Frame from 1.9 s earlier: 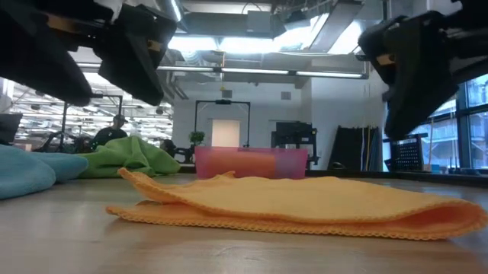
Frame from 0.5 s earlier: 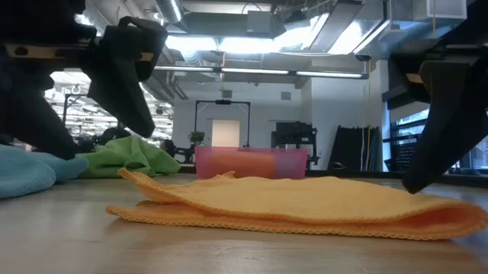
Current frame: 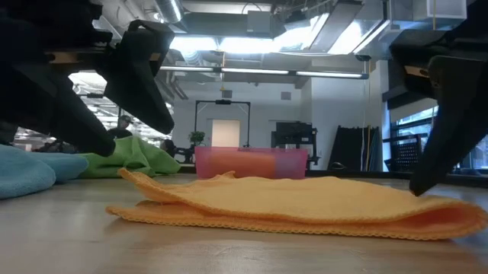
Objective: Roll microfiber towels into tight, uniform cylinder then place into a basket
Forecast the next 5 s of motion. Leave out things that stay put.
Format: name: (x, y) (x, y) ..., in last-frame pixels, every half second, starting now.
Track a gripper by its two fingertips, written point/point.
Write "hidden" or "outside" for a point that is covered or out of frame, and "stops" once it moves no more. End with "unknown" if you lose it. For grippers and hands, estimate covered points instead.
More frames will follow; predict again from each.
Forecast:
orange microfiber towel: (296, 205) (294, 205) (267, 196) (269, 177) (271, 163) (271, 164) (277, 170) (267, 158) (255, 148) (260, 155) (253, 165)
robot's left gripper: (170, 130)/(119, 149) (168, 129)/(114, 148) (163, 134)/(106, 160) (159, 156)/(109, 189) (156, 177)/(105, 213) (158, 180)/(112, 212) (140, 207)/(138, 208) (104, 140)/(104, 140) (146, 69)/(146, 69) (184, 109)/(184, 109) (185, 130)/(185, 130)
robot's right gripper: outside/(411, 207) (460, 254)/(429, 232) (402, 186)/(400, 185) (359, 132)/(359, 132) (342, 100)/(342, 100) (337, 105)/(337, 105) (348, 115)/(348, 115) (457, 118)/(456, 118) (389, 129)/(389, 129) (340, 114)/(340, 114) (310, 127)/(310, 127)

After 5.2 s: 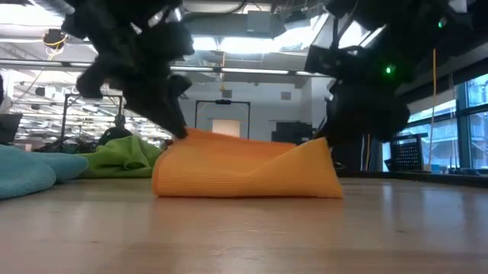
orange microfiber towel: (248, 169) (246, 175) (247, 179) (248, 181) (248, 181) (248, 181) (248, 181) (248, 181) (248, 181) (250, 181) (253, 181)
robot's left gripper: (185, 136)/(185, 136) (198, 148)/(198, 148) (201, 167)/(201, 167) (209, 148)/(205, 151) (207, 77)/(204, 72) (196, 20)/(191, 8) (219, 36)/(213, 29) (214, 6)/outside (169, 23)/(163, 14) (168, 39)/(162, 32) (168, 39)/(163, 32)
robot's right gripper: (310, 153)/(310, 152) (304, 161)/(304, 161) (310, 167)/(310, 167) (310, 160)/(311, 155) (312, 95)/(313, 99) (313, 67)/(317, 73) (287, 142)/(289, 142) (285, 132)/(285, 132) (301, 137)/(301, 137) (299, 177)/(299, 178) (294, 144)/(294, 145)

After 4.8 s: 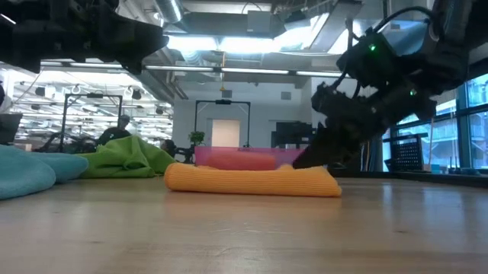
robot's left gripper: (168, 39)/(163, 32) (168, 39)/(163, 33) (168, 36)/(164, 29) (182, 58)/(179, 53) (198, 90)/(190, 87) (202, 142)/(186, 146) (183, 149)/(156, 168) (190, 168)/(162, 192) (198, 170)/(175, 191) (192, 178)/(178, 190) (188, 183)/(183, 187)
robot's right gripper: (292, 166)/(293, 166) (311, 150)/(311, 150) (313, 170)/(313, 170) (311, 140)/(311, 141) (328, 125)/(325, 126) (340, 125)/(327, 132) (338, 130)/(325, 135) (337, 130)/(325, 135) (338, 131)/(326, 135) (348, 157)/(329, 153) (347, 175)/(323, 161)

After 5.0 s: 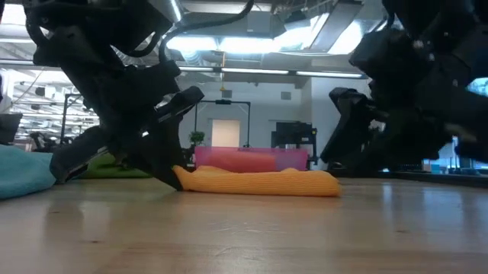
orange microfiber towel: (257, 182) (260, 181) (261, 181) (262, 179) (261, 173) (260, 169) (255, 171) stops
robot's left gripper: (188, 183)/(183, 187) (190, 186)/(190, 187) (192, 186)/(191, 186) (190, 187)/(190, 187) (187, 165)/(187, 165) (180, 160)/(180, 160) (175, 169)/(174, 169) (183, 171)/(177, 170) (197, 147)/(190, 148) (228, 104)/(221, 106) (243, 154)/(237, 159)
robot's right gripper: (347, 175)/(323, 161) (342, 200)/(320, 178) (336, 205)/(319, 185) (331, 193)/(330, 192) (332, 179)/(331, 178) (334, 174)/(334, 174) (326, 179)/(326, 180) (326, 192)/(326, 192) (323, 192)/(323, 192) (321, 191)/(321, 191) (316, 187)/(316, 188)

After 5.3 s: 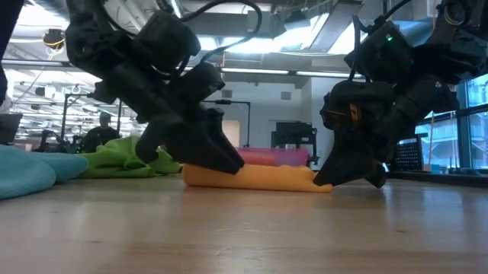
robot's left gripper: (242, 165)/(237, 171) (233, 177)/(229, 182) (228, 181)/(224, 186) (228, 181)/(224, 186) (228, 182)/(223, 187) (228, 182)/(223, 187) (228, 183)/(223, 187) (226, 184)/(222, 188) stops
robot's right gripper: (316, 187)/(316, 187) (312, 182)/(312, 184) (289, 136)/(288, 144) (272, 155)/(267, 151) (271, 190)/(264, 175) (271, 189)/(267, 174) (273, 189)/(269, 177) (281, 185)/(277, 174) (279, 177)/(270, 153) (274, 193)/(269, 172) (273, 194)/(268, 175)

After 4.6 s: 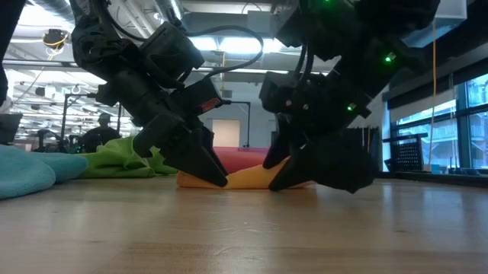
orange microfiber towel: (248, 176) (247, 176) (248, 176) (247, 176) (246, 174) (247, 172) (246, 171) (244, 170) stops
robot's left gripper: (225, 186)/(221, 188) (225, 186)/(221, 188) (225, 186)/(220, 188) (230, 147)/(227, 150) (230, 130)/(224, 134) (241, 106)/(234, 112) (235, 119)/(224, 131) (232, 160)/(224, 173) (228, 172)/(228, 172) (218, 178)/(218, 178) (220, 177)/(220, 177)
robot's right gripper: (273, 193)/(268, 172) (272, 195)/(267, 175) (272, 193)/(269, 185) (275, 200)/(275, 199) (270, 187)/(270, 188) (272, 183)/(272, 185) (266, 173)/(266, 174) (264, 170)/(264, 172) (264, 169)/(264, 173) (258, 145)/(258, 152) (268, 127)/(267, 130)

